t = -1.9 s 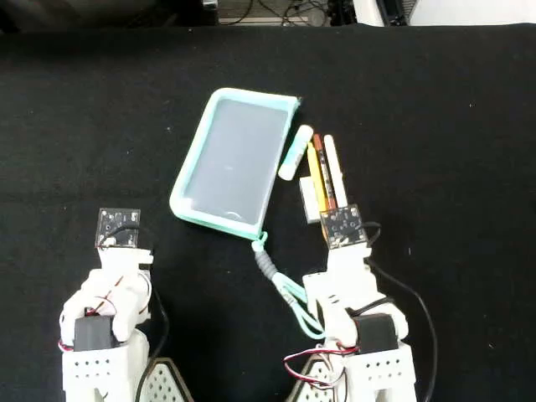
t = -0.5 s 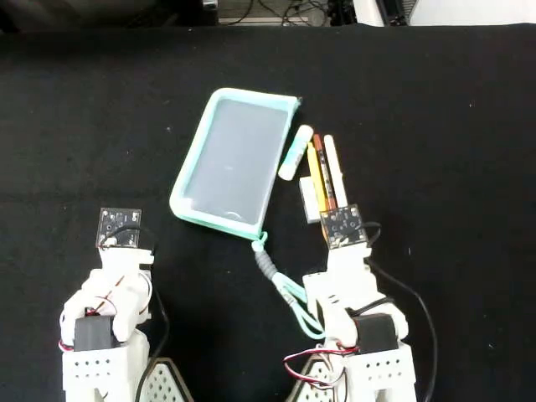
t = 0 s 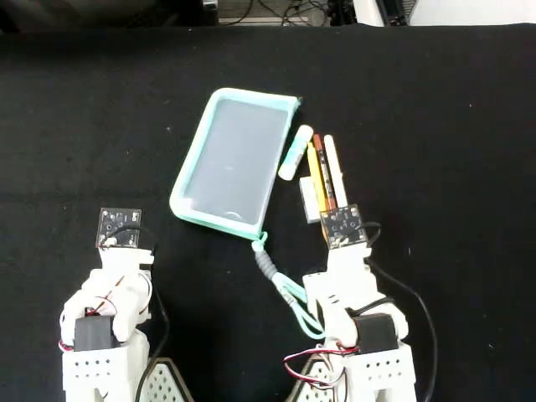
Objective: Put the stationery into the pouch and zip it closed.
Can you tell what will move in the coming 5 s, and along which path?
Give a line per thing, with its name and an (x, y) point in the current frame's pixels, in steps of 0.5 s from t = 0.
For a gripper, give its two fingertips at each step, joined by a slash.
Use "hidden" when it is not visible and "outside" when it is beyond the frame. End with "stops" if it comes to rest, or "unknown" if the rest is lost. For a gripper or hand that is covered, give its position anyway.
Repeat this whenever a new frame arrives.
left gripper: (131, 270)/(138, 270) (131, 270)/(138, 270) (155, 270)/(162, 272) (177, 277)/(184, 279) (181, 278)/(188, 281) stops
right gripper: (328, 270)/(335, 268) (328, 270)/(335, 268) (328, 270)/(335, 268) (328, 270)/(335, 268) (320, 265)/(328, 263) (309, 260)/(319, 256) (299, 255)/(310, 249) (266, 259)/(287, 245) (261, 269)/(288, 251) (258, 275)/(285, 256) (261, 276)/(280, 262)

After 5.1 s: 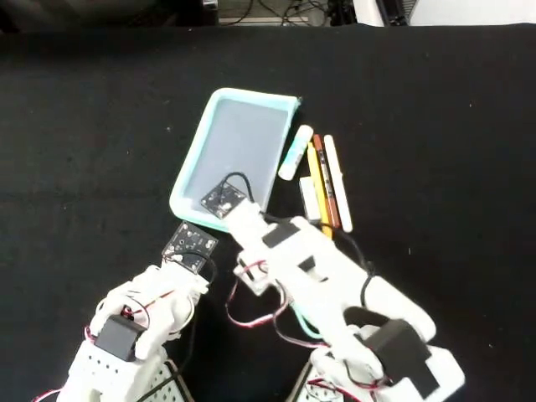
translucent mint zipper pouch: (234, 161) (240, 158) (243, 155) (246, 152) (252, 149) (248, 144) (235, 142) (226, 144) (220, 147) (226, 158) (235, 164)
left gripper: (181, 278)/(188, 281) (181, 278)/(188, 281) (156, 254)/(163, 255) (106, 217)/(112, 216) (131, 222)/(140, 223) (147, 227)/(162, 227) (124, 213)/(149, 208) (135, 216)/(162, 214) (136, 213)/(171, 208) (127, 207)/(165, 198) (120, 202)/(163, 190)
right gripper: (262, 276)/(279, 263) (275, 268)/(286, 260) (277, 254)/(288, 248) (280, 242)/(290, 235) (293, 232)/(304, 226) (289, 210)/(299, 204) (257, 190)/(268, 183) (228, 201)/(238, 193) (209, 214)/(219, 205) (197, 234)/(206, 224) (206, 226)/(216, 216)

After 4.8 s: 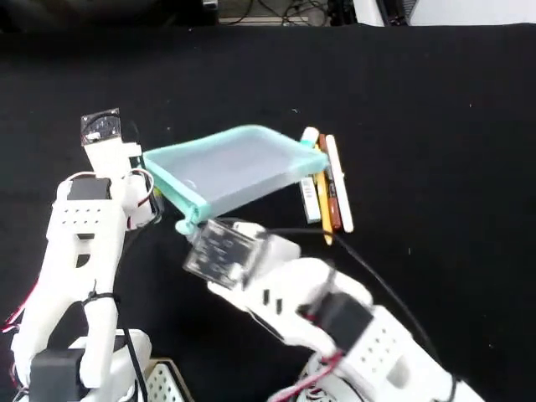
translucent mint zipper pouch: (230, 169) (242, 157) (250, 145) (243, 142) (229, 180) (207, 175) (194, 172) (190, 175) (196, 176) (200, 174) (204, 172)
left gripper: (122, 203)/(162, 191) (117, 201)/(164, 189) (108, 201)/(160, 186) (85, 204)/(136, 185) (90, 202)/(141, 188) (94, 200)/(145, 192) (81, 197)/(139, 183) (77, 193)/(141, 176) (97, 190)/(167, 178) (97, 175)/(170, 162) (90, 157)/(165, 139)
right gripper: (194, 244)/(203, 234) (223, 199)/(237, 189) (247, 155)/(265, 147) (244, 119)/(261, 108) (213, 136)/(227, 124) (187, 119)/(201, 107) (185, 128)/(199, 116) (187, 158)/(201, 147) (200, 162)/(216, 148) (205, 159)/(222, 143) (208, 155)/(224, 140)

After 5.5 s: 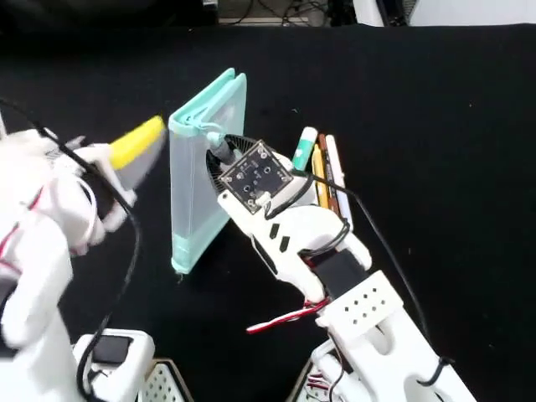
translucent mint zipper pouch: (207, 170) (207, 170) (200, 181) (201, 180) (205, 175) (207, 170) (205, 166) (224, 148) (233, 161) (214, 181) (208, 186)
left gripper: (83, 139)/(161, 117) (116, 128)/(189, 110) (117, 134)/(184, 116) (121, 132)/(184, 112) (126, 127)/(186, 105) (127, 126)/(187, 103) (120, 143)/(186, 125) (145, 159)/(202, 149) (121, 163)/(173, 150) (85, 174)/(139, 159) (87, 174)/(143, 159)
right gripper: (210, 151)/(227, 136) (210, 153)/(227, 138) (207, 157)/(222, 141) (210, 148)/(226, 131) (215, 135)/(232, 118) (218, 120)/(235, 104) (211, 106)/(228, 91) (228, 108)/(245, 94) (220, 161)/(239, 148) (197, 202)/(212, 186) (193, 210)/(206, 193)

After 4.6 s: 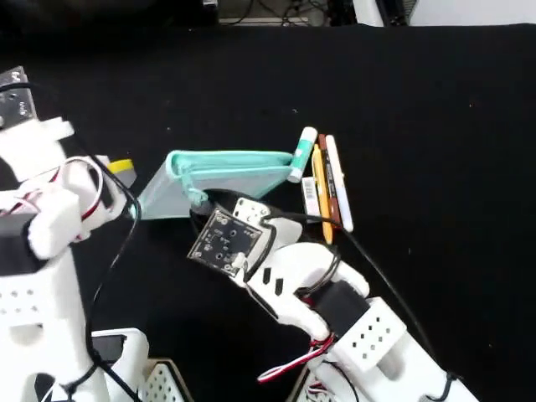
translucent mint zipper pouch: (209, 185) (208, 186) (208, 187) (206, 187) (191, 189) (187, 190) (190, 188) (189, 186) (186, 184) (182, 182) (176, 183)
left gripper: (77, 177)/(131, 162) (89, 174)/(145, 159) (110, 166)/(165, 153) (127, 167)/(172, 155) (133, 168)/(141, 168) (126, 169)/(134, 169) (131, 170)/(139, 170) (127, 168)/(136, 169) (119, 166)/(127, 166) (111, 163)/(119, 162) (97, 162)/(104, 161)
right gripper: (193, 209)/(206, 192) (193, 211)/(206, 193) (193, 211)/(206, 193) (192, 212)/(205, 194) (190, 212)/(199, 194) (190, 205)/(200, 185) (196, 198)/(206, 178) (215, 183)/(226, 163) (243, 164)/(255, 142) (271, 144)/(285, 121) (278, 142)/(293, 120)

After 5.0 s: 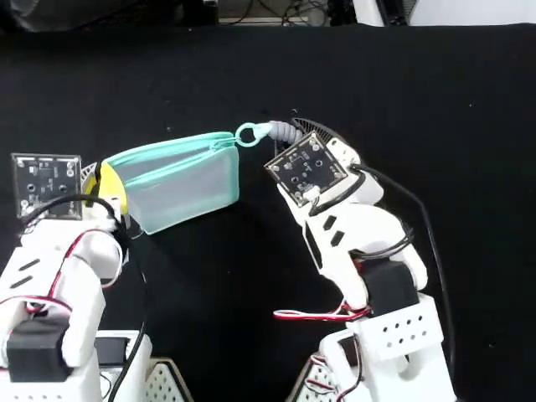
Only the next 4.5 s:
white eraser: hidden hidden (310, 199) (310, 199) (310, 199) (308, 207) (303, 235) (301, 243) (302, 247) (288, 200)
right gripper: (278, 142)/(293, 120) (257, 162)/(299, 120) (275, 188)/(331, 136) (306, 187)/(348, 173) (305, 199)/(340, 189) (300, 210)/(328, 200) (293, 232)/(314, 223) (289, 239)/(308, 230) (290, 243)/(307, 234) (266, 192)/(286, 178)

